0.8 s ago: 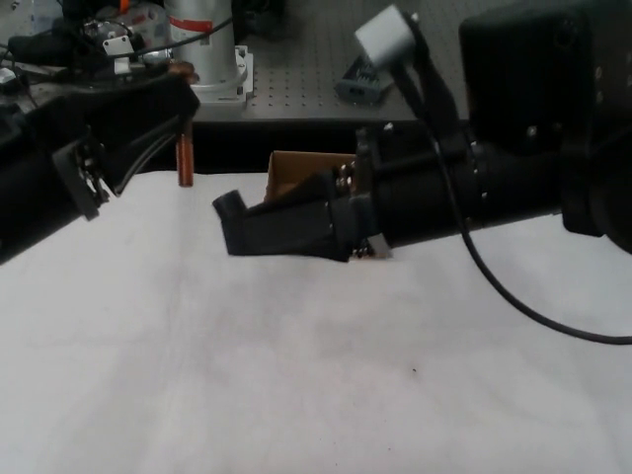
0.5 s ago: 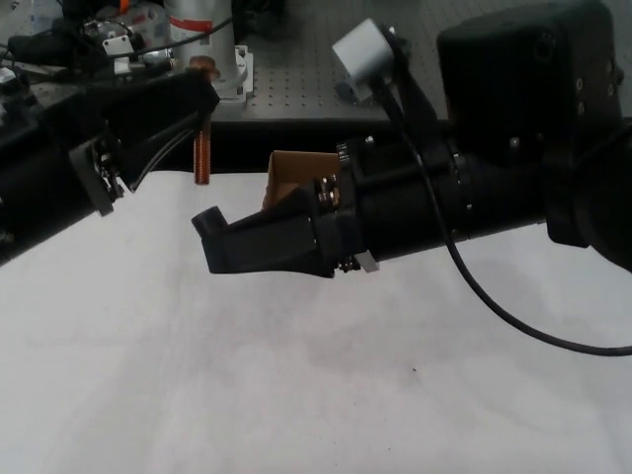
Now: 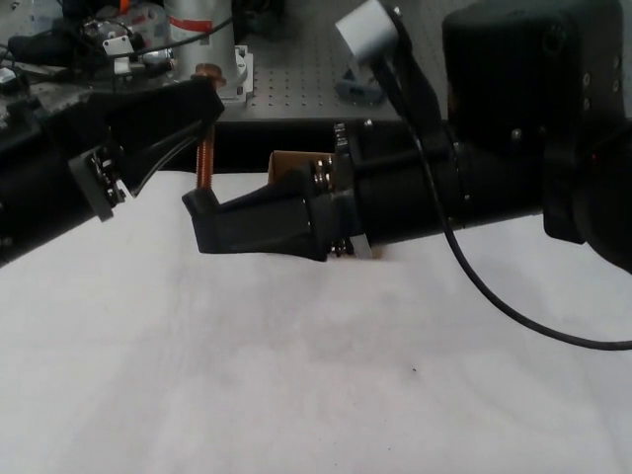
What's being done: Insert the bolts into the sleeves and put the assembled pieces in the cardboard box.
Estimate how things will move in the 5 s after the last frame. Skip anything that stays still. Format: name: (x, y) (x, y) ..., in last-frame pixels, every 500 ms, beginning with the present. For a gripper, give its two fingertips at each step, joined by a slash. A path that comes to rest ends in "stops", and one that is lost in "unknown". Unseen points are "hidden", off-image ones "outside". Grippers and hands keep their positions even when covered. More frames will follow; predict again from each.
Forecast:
copper bolt: (206, 126) (205, 125) (206, 125) (209, 122) (214, 117) (224, 128) (233, 139) (255, 155) (281, 159) (300, 150) (310, 148)
black sleeve: (208, 220) (212, 208) (217, 215) (228, 212) (245, 202) (255, 202) (258, 192) (264, 173) (279, 152) (295, 135) (306, 136)
robot's left gripper: (201, 102)/(203, 99) (200, 101)/(202, 98) (199, 99)/(201, 96) (205, 100)/(207, 97) (204, 96)/(206, 92) (213, 113)/(214, 110) (219, 122)/(220, 119) (225, 132)/(227, 128) (226, 139)/(230, 122) (139, 117)/(138, 107) (77, 181)/(78, 180)
robot's right gripper: (205, 221)/(211, 219) (209, 213)/(215, 211) (214, 226)/(220, 225) (216, 213)/(222, 212) (253, 196)/(257, 197) (256, 204)/(260, 204) (256, 182)/(260, 182) (258, 180)/(262, 180) (263, 174)/(267, 173) (283, 130)/(289, 132) (304, 135)/(310, 138)

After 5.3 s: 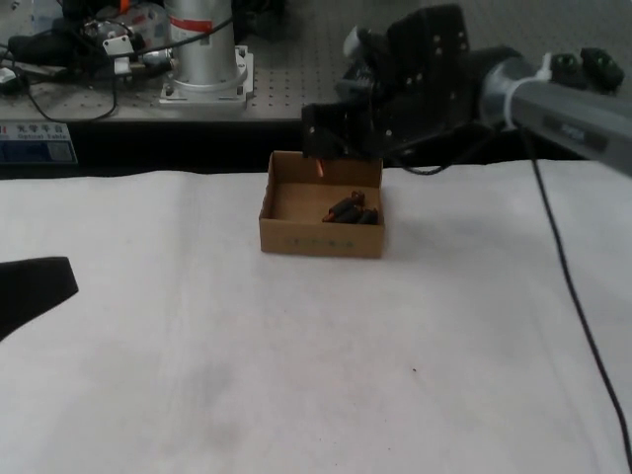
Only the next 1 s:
copper bolt: (316, 147) (299, 175) (282, 202)
black sleeve: (313, 137) (297, 168) (282, 198)
robot's left gripper: (45, 272)/(50, 271) (32, 271)/(38, 270) (32, 273)/(38, 274)
robot's right gripper: (312, 158)/(319, 159) (314, 188)/(337, 191) (331, 169)/(357, 173)

